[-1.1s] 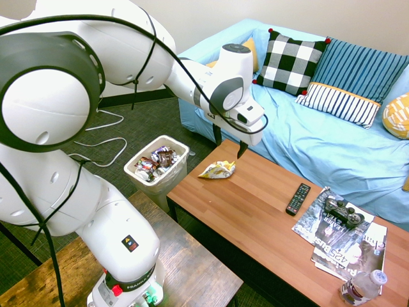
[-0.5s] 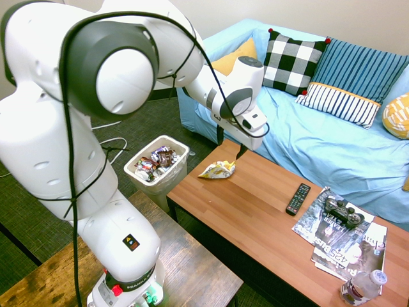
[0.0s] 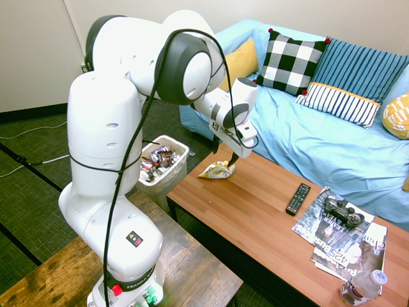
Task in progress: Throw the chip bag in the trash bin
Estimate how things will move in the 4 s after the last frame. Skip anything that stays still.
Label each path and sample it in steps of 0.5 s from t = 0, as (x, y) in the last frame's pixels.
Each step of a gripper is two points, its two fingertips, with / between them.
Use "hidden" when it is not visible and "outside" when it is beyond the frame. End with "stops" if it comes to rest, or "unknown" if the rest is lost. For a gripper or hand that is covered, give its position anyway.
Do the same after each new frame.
yellow and white chip bag: (218, 170) (218, 170) (217, 170) (217, 170) (202, 163) (180, 152) (157, 141) (157, 151) (161, 166)
gripper: (229, 164)/(217, 152) (224, 176)/(213, 164) (227, 177)/(217, 166) (223, 174)/(218, 168) (221, 171)/(220, 170) (193, 146)/(193, 146) (157, 140)/(157, 140) (158, 146)/(158, 146) (161, 144)/(157, 142)

